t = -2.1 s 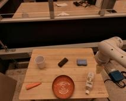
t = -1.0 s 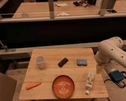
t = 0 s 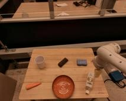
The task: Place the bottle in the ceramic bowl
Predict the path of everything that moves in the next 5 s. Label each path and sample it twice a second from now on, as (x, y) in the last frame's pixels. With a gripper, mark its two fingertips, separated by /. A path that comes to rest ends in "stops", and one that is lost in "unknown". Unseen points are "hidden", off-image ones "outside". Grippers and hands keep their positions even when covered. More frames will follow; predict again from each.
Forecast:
robot's right gripper: (96, 77)/(91, 63) (95, 79)/(90, 65) (95, 80)/(89, 66) (96, 81)/(88, 68) (97, 83)/(87, 70) (97, 84)/(87, 72) (97, 85)/(86, 74) (98, 86)/(86, 75) (97, 86)/(85, 76) (96, 86)/(85, 77) (94, 85)/(86, 79)

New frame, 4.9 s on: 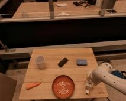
clear plastic bottle with white cap: (90, 82) (89, 80) (88, 79) stops
robot's right gripper: (94, 86)/(86, 79) (91, 82)/(89, 80) (89, 80)/(88, 79) (90, 81)/(85, 77) (87, 78)/(85, 77) (84, 78)/(83, 77) (86, 80)/(78, 75) (86, 80)/(76, 75) (86, 80)/(74, 74) (89, 82)/(76, 76) (89, 83)/(76, 77)

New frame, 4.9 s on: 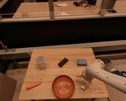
clear plastic bottle with white cap: (88, 79) (88, 79) (87, 79) (86, 78) (85, 76) (85, 75) (83, 74) (81, 73) (77, 73) (74, 73) (74, 74)
robot's right gripper: (89, 83)/(76, 77) (89, 84)/(77, 77) (88, 84)/(77, 78) (86, 84)/(78, 79) (83, 81)/(80, 79) (82, 79)/(80, 77) (80, 77)/(79, 77) (77, 76)/(77, 76) (74, 77)/(73, 77) (73, 78)/(70, 77) (73, 78)/(68, 77)

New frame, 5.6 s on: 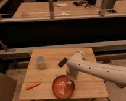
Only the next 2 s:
clear plastic bottle with white cap: (72, 74) (71, 74) (70, 75) (68, 75) (67, 75)
robot's right gripper: (71, 78)/(68, 78) (71, 79)/(68, 78) (69, 80)/(66, 79) (67, 80)/(65, 79) (66, 80)/(63, 79)

